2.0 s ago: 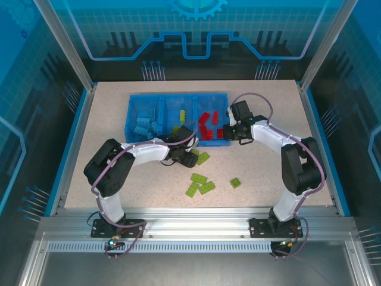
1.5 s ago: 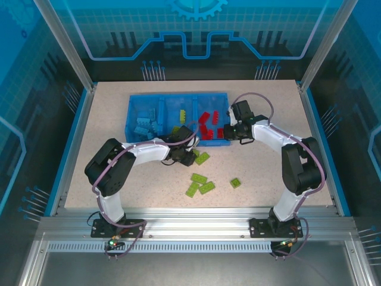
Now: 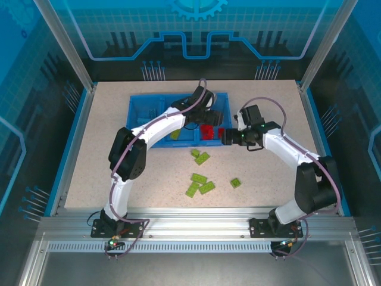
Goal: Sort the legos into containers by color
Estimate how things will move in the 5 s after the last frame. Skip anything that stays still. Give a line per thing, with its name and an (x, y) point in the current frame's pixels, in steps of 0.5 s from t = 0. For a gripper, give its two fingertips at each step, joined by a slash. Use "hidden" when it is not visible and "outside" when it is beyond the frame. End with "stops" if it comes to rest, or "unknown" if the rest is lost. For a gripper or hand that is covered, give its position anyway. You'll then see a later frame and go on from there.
small square green lego: (236, 183) (236, 183) (236, 183) hidden hidden hidden (172, 139) stops
robot's left gripper: (204, 117)/(219, 120) (202, 117)/(221, 118) (184, 127)/(202, 124) (173, 133)/(190, 129) (155, 142)/(173, 135) (148, 161)/(166, 155) (160, 169)/(179, 167) (175, 187)/(192, 195) (180, 185)/(197, 193) (182, 189)/(197, 196) (185, 189)/(192, 193)
robot's right gripper: (224, 139)/(240, 140) (225, 176)/(241, 174) (229, 186)/(243, 183) (231, 184)/(237, 182) (204, 149)/(210, 147) (177, 122)/(183, 122) (171, 123)/(185, 122) (179, 122)/(195, 121) (186, 123)/(202, 123) (192, 121)/(208, 121) (196, 123)/(211, 124)

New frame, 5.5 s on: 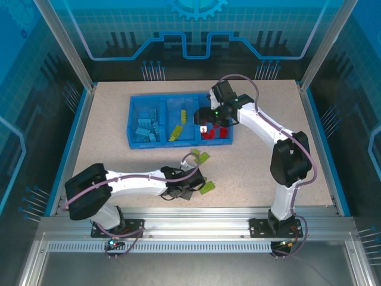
long green lego: (207, 188) hidden hidden hidden hidden hidden hidden hidden (185, 138) stops
robot's left gripper: (180, 187)/(186, 189) (172, 150)/(179, 151) (178, 122)/(184, 122) (178, 119)/(190, 119) (172, 115)/(192, 114) (161, 122)/(182, 120) (149, 143)/(169, 140) (144, 163)/(164, 159) (162, 174)/(182, 174) (187, 173)/(207, 178) (193, 175)/(208, 180)
robot's right gripper: (197, 121)/(212, 122) (203, 131)/(219, 130) (204, 171)/(221, 164) (199, 192)/(216, 181) (199, 192)/(212, 183) (202, 189)/(213, 183) (190, 147)/(202, 142) (179, 125)/(190, 123) (172, 124)/(190, 122) (184, 122)/(204, 120) (219, 120)/(239, 122)

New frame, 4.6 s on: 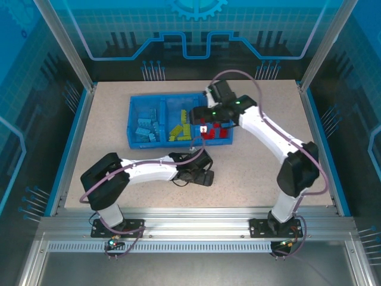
long green lego: hidden hidden hidden (202, 159) (202, 159) (202, 159) (202, 159) hidden hidden hidden (174, 167)
robot's left gripper: (188, 174)/(208, 179) (194, 176)/(207, 180) (193, 173)/(205, 177) (181, 136)/(194, 138) (170, 119)/(184, 119) (172, 119)/(191, 118) (163, 123)/(184, 120) (157, 130)/(178, 126) (158, 130)/(178, 126) (155, 135)/(175, 131) (148, 149)/(168, 144)
robot's right gripper: (192, 119)/(212, 118) (222, 120)/(243, 123) (227, 123)/(247, 126) (227, 127)/(247, 130) (212, 163)/(230, 157) (202, 173)/(219, 162) (196, 168)/(212, 156) (191, 163)/(204, 152) (193, 163)/(203, 154) (191, 161)/(202, 151) (177, 124)/(189, 117)

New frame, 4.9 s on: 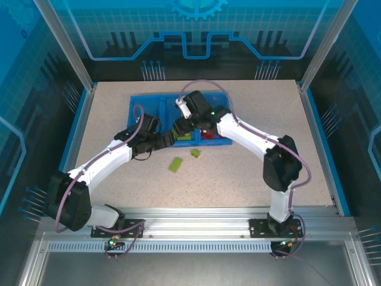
long green lego: (176, 164) (169, 179) (169, 179) (169, 179) (169, 179) hidden hidden (183, 121) (183, 120) hidden (183, 119)
small square green lego: (195, 153) (195, 153) (195, 153) (195, 153) (195, 153) (195, 153) hidden hidden hidden (191, 163) hidden
robot's left gripper: (149, 145)/(169, 139) (145, 155)/(165, 149) (155, 176)/(174, 176) (162, 180)/(173, 181) (169, 171)/(175, 171) (173, 122)/(180, 121) (171, 120)/(189, 119) (163, 111)/(184, 108) (147, 130)/(168, 127) (133, 144)/(155, 139) (123, 152)/(144, 144)
robot's right gripper: (177, 127)/(189, 119) (178, 130)/(193, 122) (193, 141)/(208, 134) (203, 146)/(219, 140) (204, 163)/(218, 155) (194, 163)/(207, 155) (191, 157)/(202, 151) (192, 156)/(199, 152) (191, 158)/(196, 155) (181, 144)/(186, 141) (189, 169)/(199, 160)

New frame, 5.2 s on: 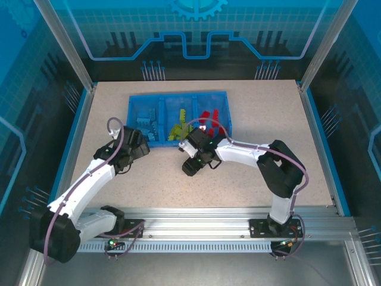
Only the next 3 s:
robot's left gripper: (120, 154)/(141, 146) (116, 160)/(137, 152) (113, 163)/(134, 153) (108, 162)/(128, 152) (106, 151)/(128, 144) (112, 141)/(133, 138) (123, 135)/(142, 134)
robot's right gripper: (187, 170)/(196, 161) (188, 170)/(195, 162) (188, 163)/(192, 159) (174, 122)/(183, 117) (189, 129)/(208, 119) (248, 146)/(268, 143) (248, 135)/(268, 133)

